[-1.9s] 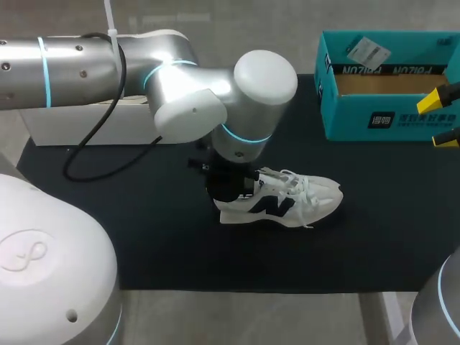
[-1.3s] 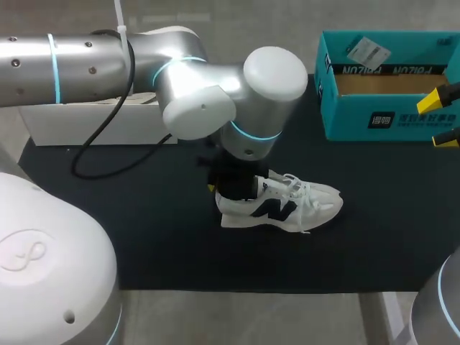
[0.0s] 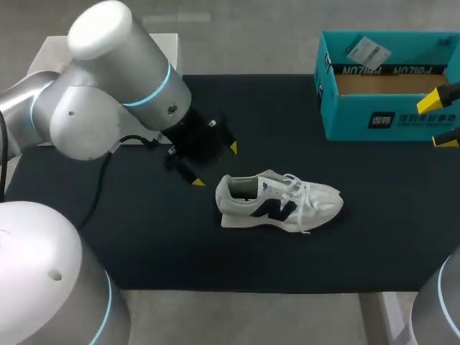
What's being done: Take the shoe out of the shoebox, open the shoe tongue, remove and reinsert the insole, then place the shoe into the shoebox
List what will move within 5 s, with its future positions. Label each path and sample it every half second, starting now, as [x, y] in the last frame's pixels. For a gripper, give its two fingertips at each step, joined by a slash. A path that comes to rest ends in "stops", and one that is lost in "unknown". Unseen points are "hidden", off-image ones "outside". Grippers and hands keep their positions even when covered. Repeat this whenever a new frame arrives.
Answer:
robot's left gripper: [232, 154]/[204, 182] [225, 140]/[211, 174] [216, 153]/[204, 184] [207, 168]/[197, 194] [209, 182]/[205, 210] [214, 185]/[213, 213] [223, 190]/[221, 217] [229, 194]/[227, 221] [233, 197]/[232, 223] stops

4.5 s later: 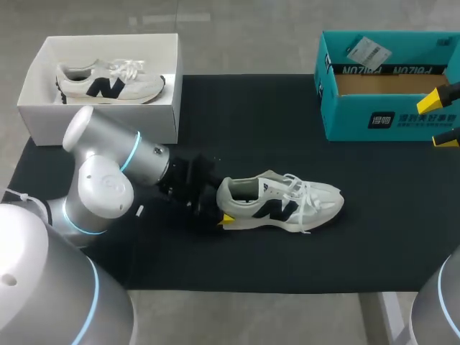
robot's right gripper: [418, 112]/[432, 142] [418, 112]/[432, 142] [406, 113]/[423, 143] [318, 104]/[352, 132] [280, 123]/[322, 140] [275, 126]/[318, 138] [252, 153]/[292, 152] [243, 167]/[281, 166] [251, 167]/[289, 168] [250, 180]/[287, 177] [254, 192]/[286, 190]

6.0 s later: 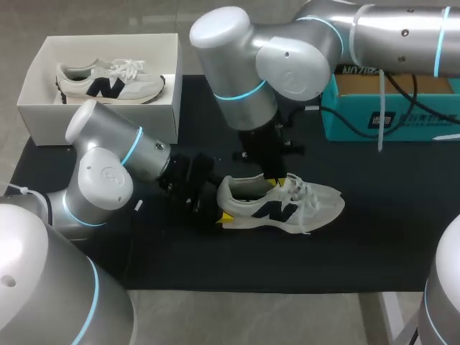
robot's right gripper: [280, 187]/[281, 187] [305, 186]/[307, 186] [325, 191]/[326, 191] [329, 198]/[332, 198] [315, 194]/[345, 194] [306, 182]/[344, 181] [284, 171]/[324, 164] [263, 185]/[299, 165] [263, 194]/[284, 164] [269, 193]/[279, 162] [264, 188]/[270, 156]

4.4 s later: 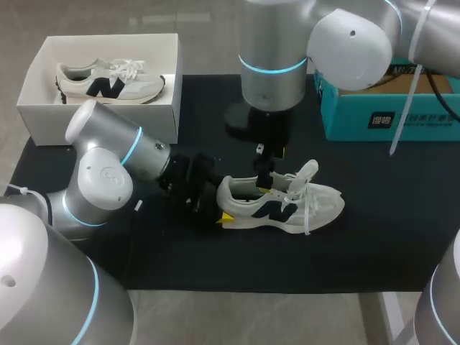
robot's right gripper: [268, 193]/[278, 162] [269, 191]/[278, 160] [269, 179]/[271, 162] [269, 170]/[269, 169] [267, 181]/[267, 181] [264, 195]/[264, 195] [272, 200]/[272, 200] [267, 197]/[267, 197] [271, 201]/[271, 193] [273, 209]/[273, 199] [275, 204]/[275, 201]

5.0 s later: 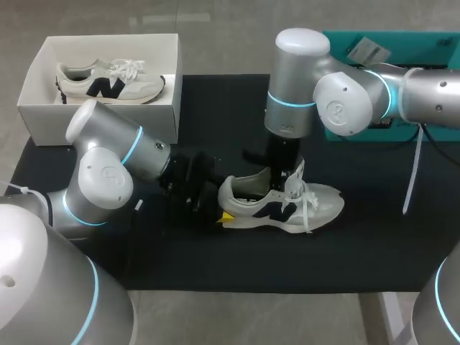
black insole with white logo: [280, 206] [280, 205] [281, 203] [282, 201] [282, 199] [283, 197] [286, 194] [281, 189] [267, 183] [264, 163] [262, 146]
robot's right gripper: [275, 204]/[275, 201] [280, 204]/[280, 203] [280, 195]/[280, 194] [284, 194]/[284, 193] [286, 191]/[286, 190] [292, 188]/[292, 188] [296, 189]/[296, 188] [290, 184]/[290, 184] [274, 177]/[274, 176] [274, 162]/[274, 162] [268, 142]/[268, 142]

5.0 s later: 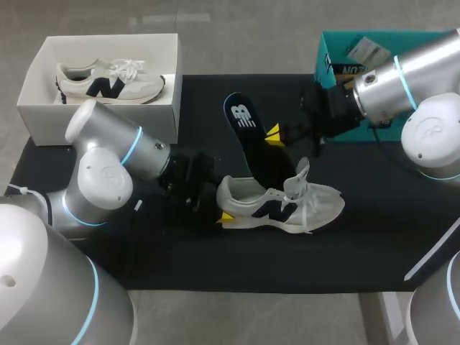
black insole with white logo: [262, 146] [265, 132] [265, 129] [271, 123] [279, 115] [287, 121] [294, 135] [300, 132] [301, 116] [293, 107] [284, 111]
robot's right gripper: [268, 142]/[268, 142] [273, 127]/[273, 126] [273, 127]/[273, 126] [275, 122]/[276, 121] [287, 111]/[287, 111] [296, 127]/[297, 126] [307, 140]/[307, 140] [314, 133]/[314, 133] [315, 116]/[315, 116] [298, 101]/[299, 100] [293, 113]/[293, 113]

